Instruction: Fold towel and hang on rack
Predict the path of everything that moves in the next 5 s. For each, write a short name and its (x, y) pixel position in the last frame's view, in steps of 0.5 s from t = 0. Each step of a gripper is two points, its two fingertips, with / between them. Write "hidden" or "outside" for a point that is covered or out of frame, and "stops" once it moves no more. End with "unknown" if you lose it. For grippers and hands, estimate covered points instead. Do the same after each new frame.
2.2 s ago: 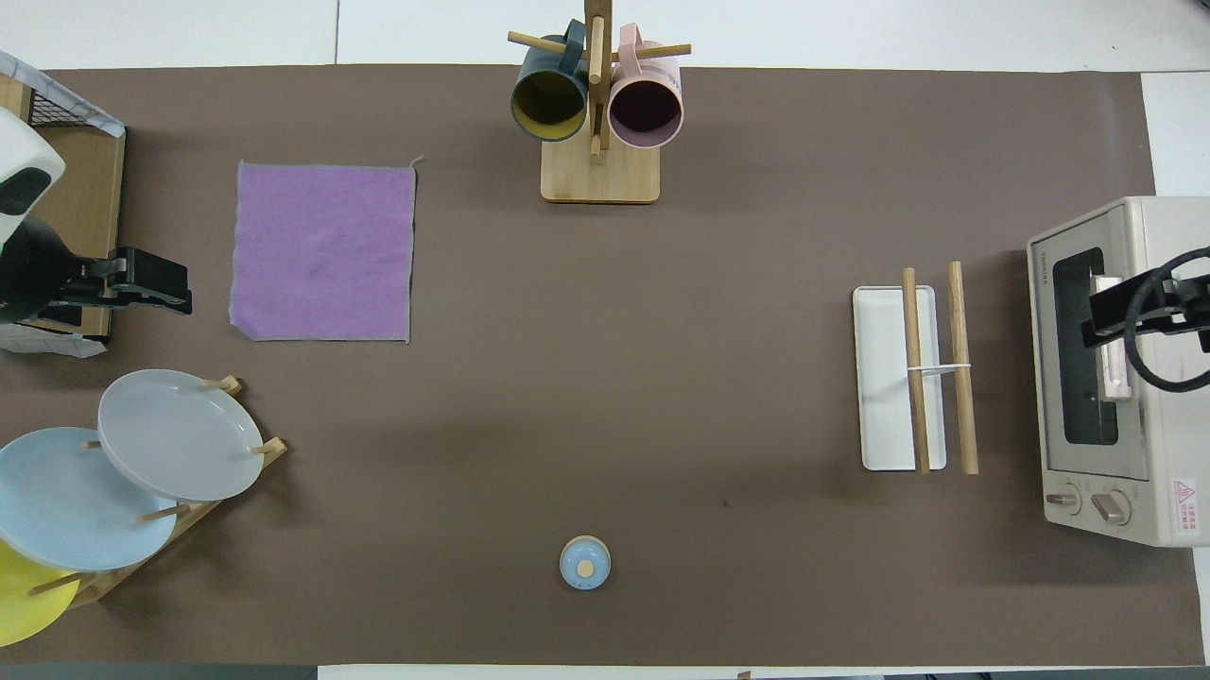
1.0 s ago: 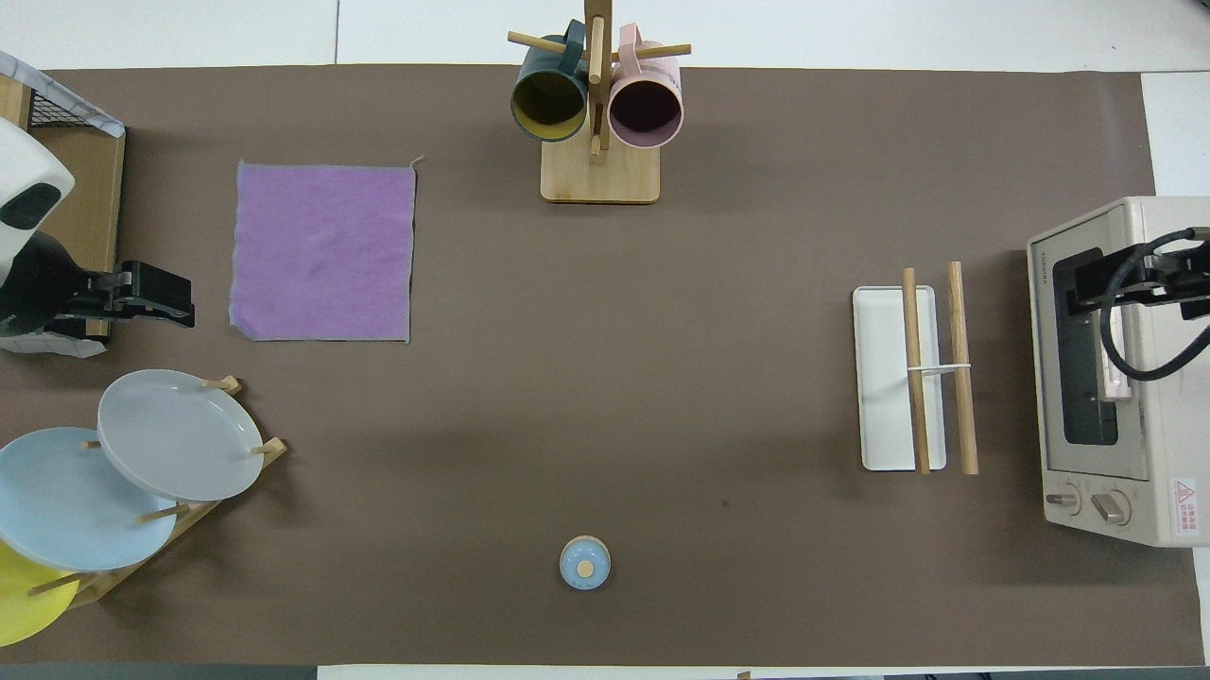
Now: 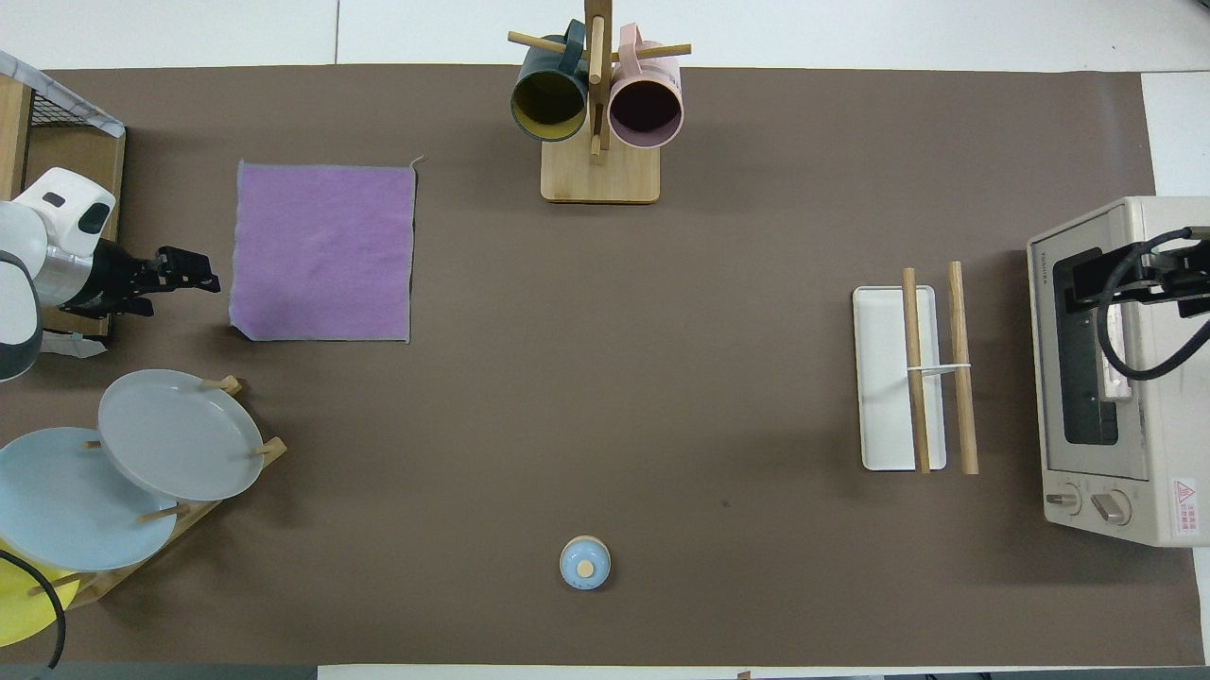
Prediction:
purple and grey towel: (323, 251) (323, 251) (323, 251) (323, 251) (322, 251) (323, 251) (342, 252) (378, 256) stops
robot's left gripper: (210, 282)/(148, 305) (232, 277)/(183, 304) (246, 289)/(208, 311) (247, 298)/(230, 309) (236, 308)/(235, 309) (229, 304)/(228, 304) (356, 290)/(355, 290) (410, 309)/(388, 306) (345, 277)/(282, 278) (360, 277)/(309, 284) (363, 282)/(328, 286)

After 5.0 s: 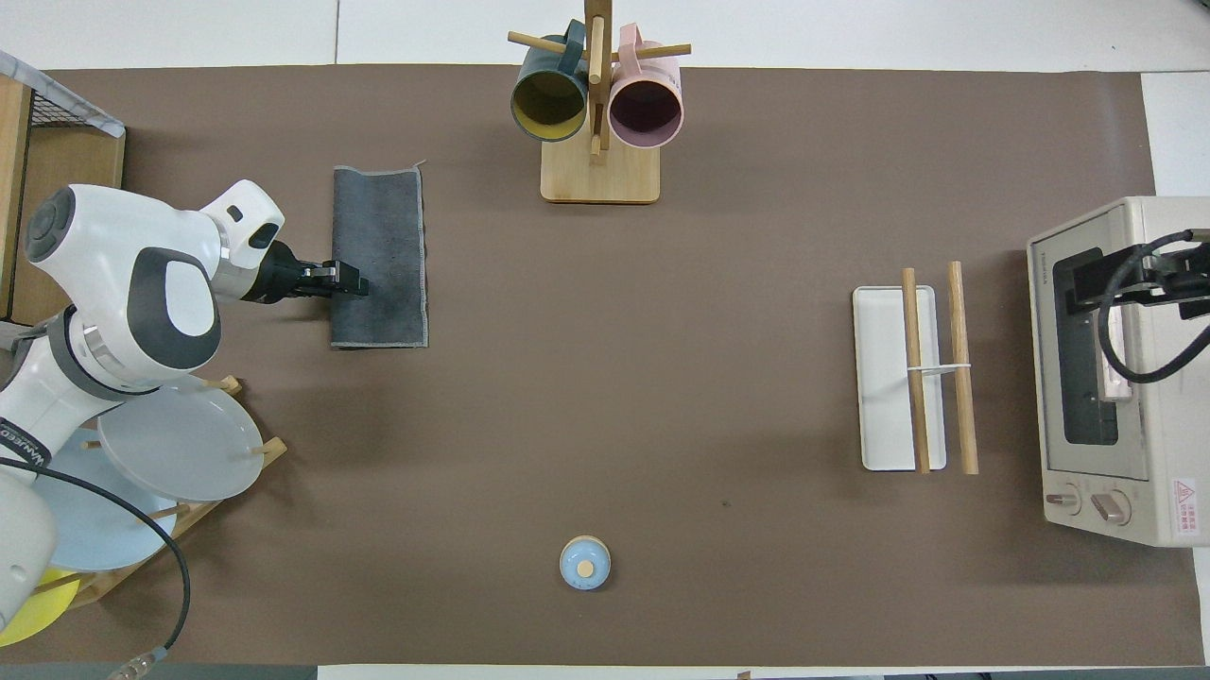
purple and grey towel: (378, 257) (378, 257) (375, 258) (337, 278) (423, 286) (514, 321) (535, 336) stops
robot's left gripper: (363, 282)/(331, 286) (351, 287)/(350, 287) (329, 265)/(328, 265) (327, 244)/(326, 245) (415, 260)/(414, 262) (493, 282)/(494, 284) (524, 293)/(525, 295) (521, 287)/(522, 289) stops
robot's right gripper: (1179, 297)/(1072, 294) (1176, 296)/(1069, 295) (1168, 298)/(1062, 298) (1167, 298)/(1061, 300) (979, 297)/(905, 251) (757, 316)/(734, 210) (585, 370)/(590, 260) (564, 365)/(573, 264) (552, 362)/(556, 270) (548, 327)/(548, 297) (548, 314)/(548, 311)

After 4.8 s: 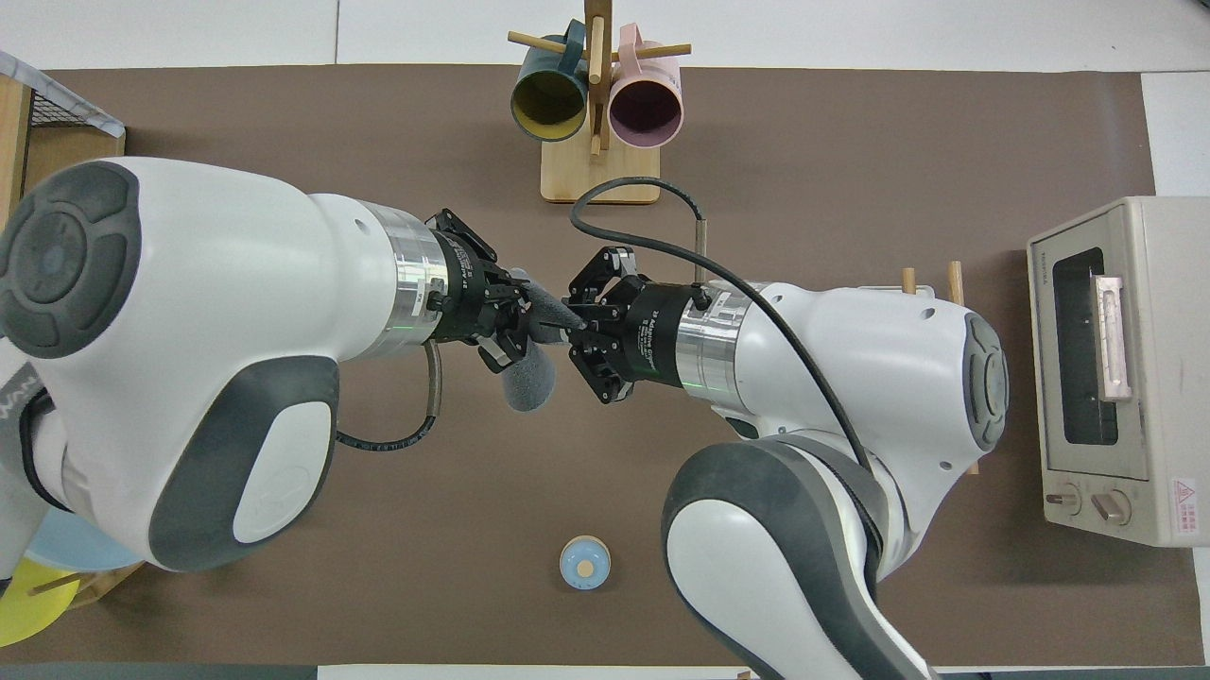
purple and grey towel: (533, 340) (543, 329) (674, 334) (775, 361) (857, 372) (907, 383) (934, 382) (948, 378) (942, 378) stops
robot's left gripper: (519, 286)/(520, 287) (504, 269)/(518, 302) (397, 202)/(405, 300) (295, 197)/(254, 279) (211, 239)/(125, 273) (152, 290)/(51, 302) (157, 305)/(56, 316) (167, 308)/(66, 318) (163, 309)/(62, 318) stops
robot's right gripper: (548, 313)/(548, 311) (559, 314)/(559, 312) (705, 331)/(704, 330) (819, 353)/(817, 352) (908, 353)/(906, 353) (983, 361)/(981, 361) (1029, 357)/(1027, 357) (1045, 340)/(1043, 341) (1076, 331)/(1021, 352) (1105, 308)/(1014, 335) (1196, 297)/(1083, 310)

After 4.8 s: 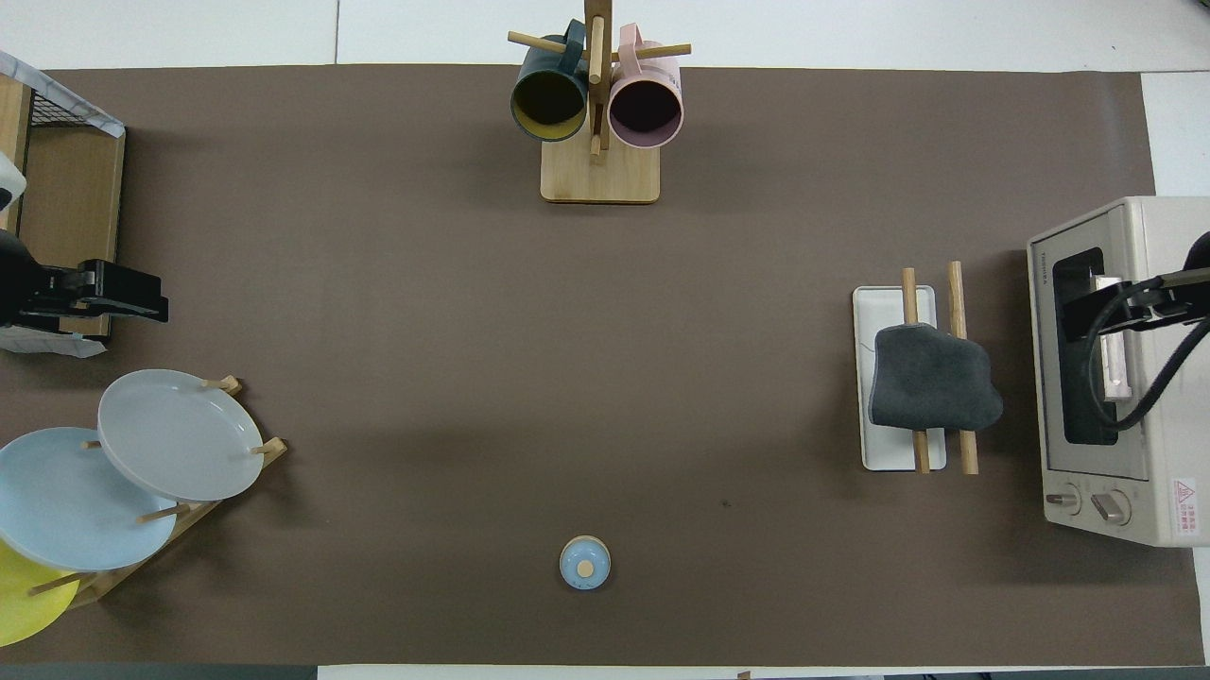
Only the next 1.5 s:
robot's right gripper: (1183, 302)/(1074, 319) (1198, 295)/(1085, 304) (1205, 301)/(1093, 307) outside/(1105, 305)

